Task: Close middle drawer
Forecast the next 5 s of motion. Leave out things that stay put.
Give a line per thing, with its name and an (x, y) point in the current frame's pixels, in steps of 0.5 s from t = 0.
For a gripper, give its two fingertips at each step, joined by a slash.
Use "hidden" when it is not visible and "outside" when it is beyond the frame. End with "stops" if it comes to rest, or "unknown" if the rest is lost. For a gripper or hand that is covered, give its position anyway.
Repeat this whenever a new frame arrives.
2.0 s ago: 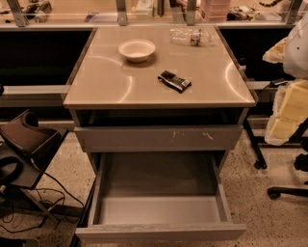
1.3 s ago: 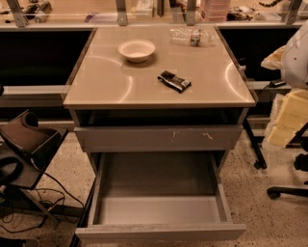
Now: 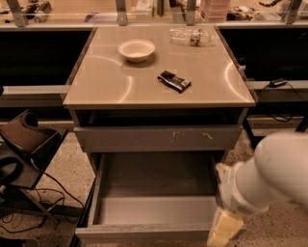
gray wooden drawer: (160, 197) (160, 197) (160, 197) (160, 197) (160, 197) (160, 197) (160, 197) (160, 190) (160, 184) (159, 176) (159, 172)
robot gripper: (213, 245)/(218, 166) (221, 245)/(228, 204) (221, 245)/(228, 223) (217, 245)/(225, 231) (205, 245)/(214, 240) (202, 245)/(210, 241) (210, 245)/(217, 234) (211, 245)/(219, 227) (206, 245)/(212, 216) (190, 245)/(192, 208) (186, 240)/(187, 201)

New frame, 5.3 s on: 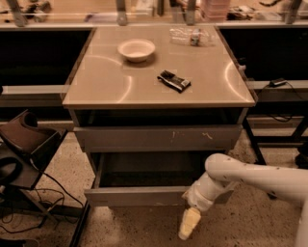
gray wooden drawer: (159, 169) (159, 165) (158, 160) stops
robot gripper: (183, 237)/(184, 196) (182, 222)/(186, 183) (181, 207)/(188, 170) (184, 207)/(192, 171) (185, 211)/(193, 172) (187, 225)/(197, 176) (190, 229)/(196, 178) (186, 217)/(192, 174) (186, 212)/(192, 172) (188, 213)/(193, 174) (189, 222)/(194, 182)

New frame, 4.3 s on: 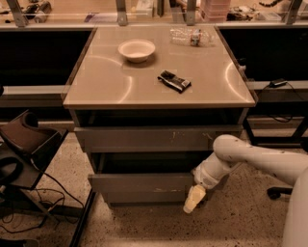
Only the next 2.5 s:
gray wooden drawer: (158, 159) (158, 159) (158, 159) (158, 156) (158, 154) (158, 152)
robot gripper: (187, 210)/(193, 171) (189, 219)/(193, 179) (191, 228)/(194, 187) (187, 221)/(191, 183) (183, 214)/(189, 180) (180, 210)/(187, 178)

